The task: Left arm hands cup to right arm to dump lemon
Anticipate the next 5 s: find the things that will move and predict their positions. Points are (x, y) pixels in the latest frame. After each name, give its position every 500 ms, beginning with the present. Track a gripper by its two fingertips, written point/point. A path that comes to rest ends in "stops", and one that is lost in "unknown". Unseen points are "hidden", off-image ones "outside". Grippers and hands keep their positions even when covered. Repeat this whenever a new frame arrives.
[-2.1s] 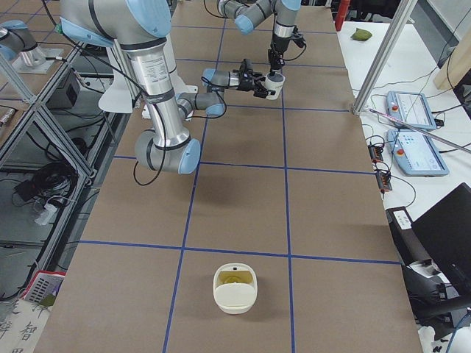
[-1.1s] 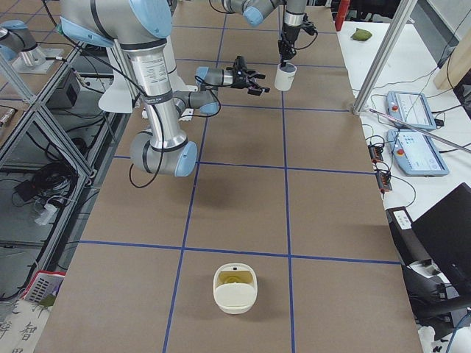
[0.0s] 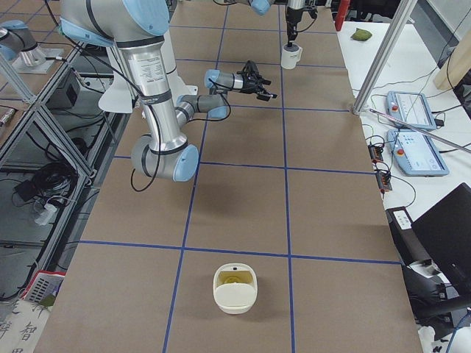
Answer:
white mug: (291, 57) (280, 48) (271, 42) (262, 39) (259, 38) stops
robot's left gripper: (288, 47)/(288, 47) (282, 41)/(282, 41) (270, 34)/(269, 34) (262, 32)/(262, 32) (259, 32)/(259, 32) (258, 32)/(258, 33) (258, 33)/(257, 34) (261, 27)/(259, 32) (268, 10)/(266, 16) (268, 4)/(266, 10) (268, 3)/(267, 9)
robot's right gripper: (273, 87)/(279, 99) (288, 100)/(295, 113) (295, 115)/(303, 129) (296, 137)/(304, 154) (282, 163)/(290, 181) (271, 176)/(280, 195) (271, 176)/(279, 195) (270, 177)/(278, 196) (268, 179)/(274, 198) (263, 187)/(269, 208) (261, 193)/(267, 215)

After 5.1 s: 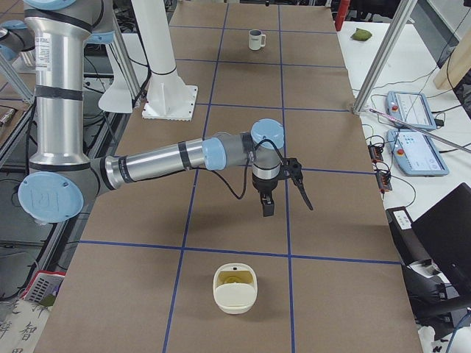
robot's right gripper: (261, 194)/(266, 216) (262, 195)/(267, 217) (258, 203)/(261, 226) (256, 206)/(257, 229) (255, 204)/(255, 227) (257, 203)/(256, 226) stops

